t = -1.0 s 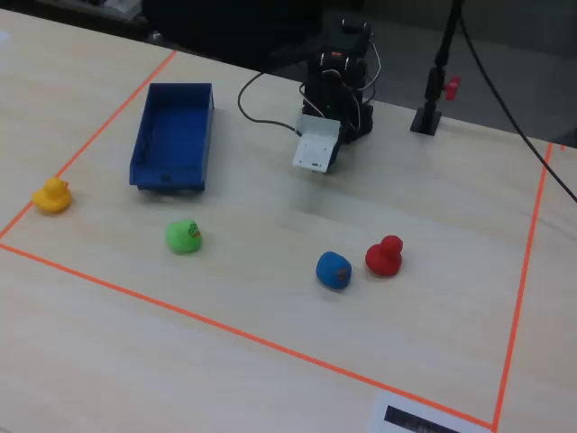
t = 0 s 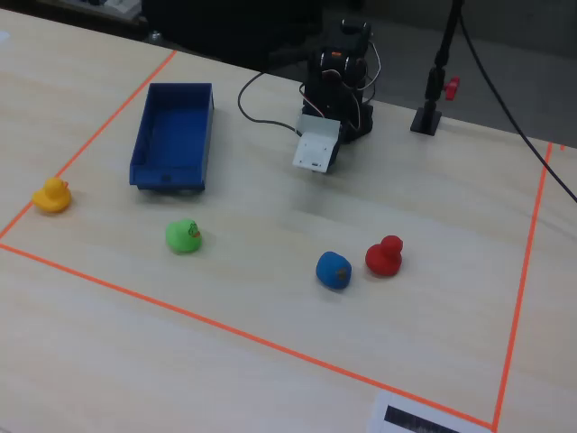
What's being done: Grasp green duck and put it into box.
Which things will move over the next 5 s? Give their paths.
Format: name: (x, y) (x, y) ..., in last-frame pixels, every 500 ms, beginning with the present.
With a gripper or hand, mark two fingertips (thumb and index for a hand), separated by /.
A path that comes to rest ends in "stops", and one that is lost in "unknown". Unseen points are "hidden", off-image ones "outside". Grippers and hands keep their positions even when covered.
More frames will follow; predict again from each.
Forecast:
gripper: (316, 172)/(319, 172) (316, 172)/(319, 172) (316, 172)/(319, 172) (316, 172)/(319, 172) (316, 172)/(320, 173) (290, 179)/(298, 181) (220, 173)/(235, 180) (183, 198)/(205, 214) (171, 218)/(194, 238) (172, 228)/(195, 247) (169, 230)/(173, 233)

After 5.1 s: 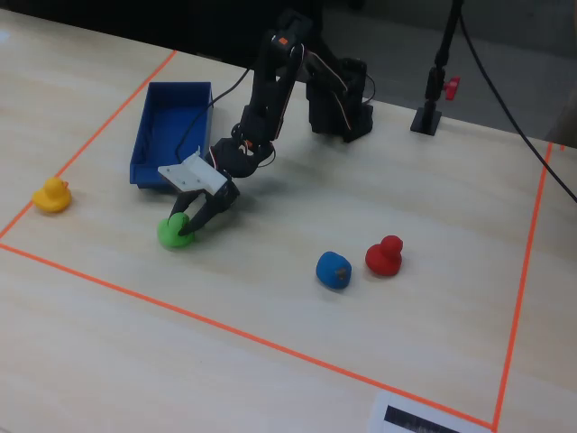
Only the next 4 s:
green rubber duck: (176, 231) (149, 177) (142, 115) (152, 127) (162, 139) (172, 151) stops
human hand: outside outside outside outside outside outside (23, 19)/(42, 8) (19, 31)/(45, 21) (29, 35)/(58, 20)
gripper: (169, 230)/(173, 233) (144, 182)/(147, 185) (133, 117)/(134, 119) (167, 124)/(168, 127) (161, 124)/(166, 139) (185, 140)/(185, 140) (305, 172)/(305, 172) (314, 171)/(314, 171) (314, 171)/(316, 172)

